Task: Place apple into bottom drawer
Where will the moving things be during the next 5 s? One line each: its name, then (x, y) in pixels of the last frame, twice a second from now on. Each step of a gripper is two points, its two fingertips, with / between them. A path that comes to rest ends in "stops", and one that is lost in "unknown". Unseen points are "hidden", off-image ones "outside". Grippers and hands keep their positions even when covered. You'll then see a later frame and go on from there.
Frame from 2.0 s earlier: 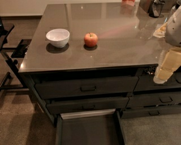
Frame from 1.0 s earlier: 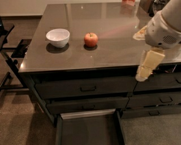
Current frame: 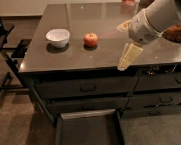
red apple: (91, 40) (91, 40) (91, 40) (91, 40) (91, 40) (91, 40) (91, 40) (90, 40) (90, 41) (91, 40) (96, 39)
robot gripper: (121, 69)/(118, 28) (118, 66)/(117, 27) (111, 60)/(114, 24) (104, 55)/(109, 23) (99, 52)/(105, 24) (95, 50)/(101, 25) (91, 51)/(98, 27) (88, 47)/(92, 33) (87, 46)/(90, 35) (89, 46)/(91, 35) (93, 46)/(96, 33)

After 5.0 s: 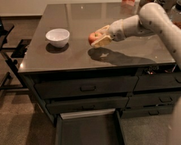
red apple: (96, 39) (103, 50) (111, 61) (114, 74) (110, 82) (107, 89) (102, 104) (103, 109) (103, 110) (103, 111) (105, 116)
robot gripper: (93, 46)/(96, 33) (100, 58)/(103, 42) (107, 70)/(111, 51) (110, 84)/(115, 64) (106, 91)/(111, 73) (103, 98)/(108, 80) (98, 113)/(104, 95) (98, 117)/(105, 100) (98, 117)/(105, 102) (98, 118)/(106, 103) (100, 122)/(108, 109)

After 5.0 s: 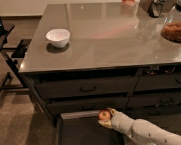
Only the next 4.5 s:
red apple: (105, 116) (105, 119) (103, 122) (101, 124) (100, 126) (99, 128) (99, 129) (98, 130) stops
robot gripper: (100, 122)/(108, 109) (100, 125)/(107, 112) (100, 128)/(105, 115) (98, 130)/(102, 117) (97, 132)/(101, 119) (97, 134)/(100, 121) (96, 135)/(100, 123) (94, 135)/(99, 124) stops

